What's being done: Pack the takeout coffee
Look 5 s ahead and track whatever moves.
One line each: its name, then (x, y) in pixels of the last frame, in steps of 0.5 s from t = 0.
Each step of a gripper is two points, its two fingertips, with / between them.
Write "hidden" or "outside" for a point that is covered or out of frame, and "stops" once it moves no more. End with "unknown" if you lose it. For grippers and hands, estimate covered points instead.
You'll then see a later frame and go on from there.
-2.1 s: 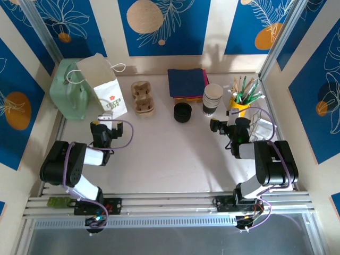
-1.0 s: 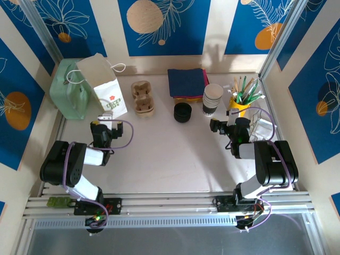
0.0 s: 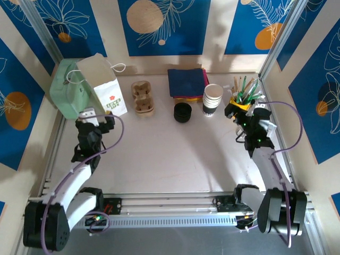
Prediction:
green paper cup: (212, 95) (212, 95) (212, 95) (212, 95) (212, 95) (212, 95) (212, 95) (212, 95) (211, 93) (208, 89) (206, 85)
robot's left gripper: (86, 117)/(106, 112) (91, 114)/(109, 107) (98, 114)/(115, 109) (99, 113)/(116, 109) (99, 114)/(116, 109) (97, 114)/(115, 109) (93, 114)/(112, 110) (92, 115)/(112, 111) (91, 114)/(111, 110) stops
robot's right gripper: (231, 106)/(247, 113) (216, 98)/(232, 106) (217, 91)/(230, 97) (219, 92)/(228, 96) (219, 93)/(226, 96) (220, 94)/(224, 96) (221, 95)/(224, 96) (222, 95)/(223, 96) (222, 95)/(222, 95) (225, 91)/(225, 91) (223, 82)/(223, 82)

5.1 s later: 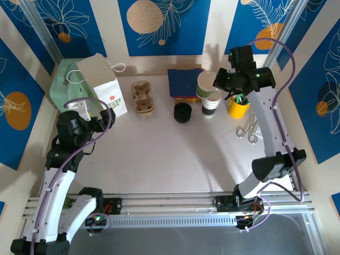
green paper cup: (206, 84) (184, 121) (173, 142) (171, 146) stops
robot's left gripper: (90, 113)/(109, 109) (91, 114)/(110, 110) (95, 116)/(114, 111) (96, 116)/(114, 111) (97, 117)/(115, 112) (102, 117)/(118, 112) (126, 111)/(141, 108) (151, 105)/(166, 103) (160, 104)/(175, 103) (168, 108)/(179, 108) (174, 110)/(180, 110)
robot's right gripper: (220, 83)/(220, 83) (194, 121)/(194, 121) (184, 138)/(184, 138) (182, 140)/(182, 140) (180, 142)/(181, 142) (175, 137)/(184, 136) (190, 123)/(200, 123) (200, 125)/(209, 126) stops

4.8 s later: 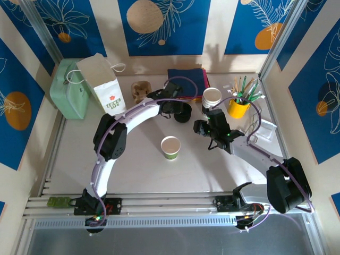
black cup lid: (183, 110) (183, 110) (183, 110) (184, 110) (184, 111) (184, 111) (174, 111) (162, 111) (149, 111) (148, 117) (148, 123)
robot's left gripper: (172, 109)/(179, 109) (174, 111)/(179, 111) (175, 110)/(180, 110) (175, 110)/(180, 110) (175, 111)/(179, 111) (177, 111)/(179, 111) (176, 109)/(178, 109) (166, 104)/(168, 104) (142, 111)/(143, 111) (138, 127)/(140, 127) (138, 129)/(140, 129)
robot's right gripper: (198, 124)/(208, 125) (199, 125)/(209, 126) (199, 125)/(209, 126) (200, 124)/(209, 125) (200, 124)/(210, 126) (201, 124)/(210, 126) (202, 122)/(211, 124) (200, 122)/(210, 123) (183, 121)/(193, 114) (167, 140)/(169, 125) (161, 138)/(160, 125)

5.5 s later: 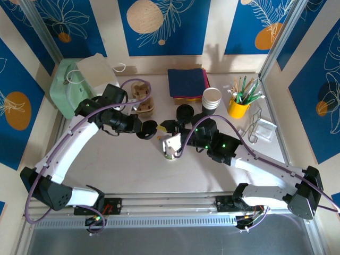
black cup lid: (147, 130) (147, 128) (148, 128) (148, 128) (149, 129) (154, 132) (160, 131) (166, 130) (170, 136) (174, 141) (175, 142)
robot's left gripper: (139, 129)/(140, 129) (139, 128)/(140, 128) (140, 127)/(142, 127) (140, 127)/(141, 127) (137, 126)/(144, 126) (122, 116)/(136, 116) (102, 120)/(120, 118) (101, 119)/(120, 117) (107, 121)/(126, 119) (110, 121)/(129, 120) (110, 122)/(129, 120)
robot's right gripper: (159, 136)/(158, 128) (156, 134)/(155, 127) (156, 131)/(155, 126) (157, 131)/(156, 128) (157, 130)/(157, 130) (162, 132)/(162, 132) (168, 131)/(168, 131) (176, 122)/(176, 122) (184, 128)/(184, 128) (184, 139)/(184, 139) (183, 139)/(183, 139)

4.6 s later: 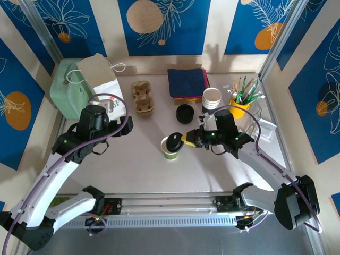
robot's left gripper: (110, 122)/(129, 120) (109, 122)/(129, 120) (108, 123)/(128, 121) (108, 123)/(128, 121) (108, 123)/(128, 121) (108, 123)/(128, 121) (108, 123)/(129, 121) (109, 123)/(130, 121) (120, 128)/(138, 126) (139, 137)/(153, 137) (152, 140)/(164, 139)
robot's right gripper: (183, 139)/(183, 139) (183, 139)/(183, 139) (183, 139)/(183, 139) (183, 140)/(183, 141) (183, 141)/(184, 143) (182, 142)/(184, 144) (180, 143)/(183, 146) (184, 135)/(189, 139) (188, 128)/(194, 132) (183, 129)/(192, 133) (177, 137)/(187, 140)

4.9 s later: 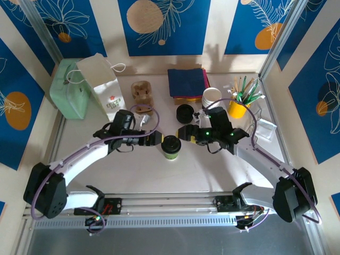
robot's left gripper: (150, 139)/(163, 139) (157, 140)/(167, 140) (159, 142)/(167, 142) (159, 143)/(167, 142) (159, 143)/(167, 142) (159, 143)/(166, 143) (159, 143)/(166, 143) (159, 143)/(167, 144) (157, 142)/(165, 143) (151, 135)/(162, 135) (125, 129)/(139, 128)
robot's right gripper: (177, 135)/(187, 138) (178, 142)/(187, 145) (177, 143)/(185, 146) (177, 143)/(185, 146) (176, 144)/(185, 146) (177, 143)/(185, 146) (176, 144)/(184, 147) (176, 144)/(184, 147) (179, 143)/(188, 146) (179, 138)/(190, 138) (174, 139)/(191, 137)

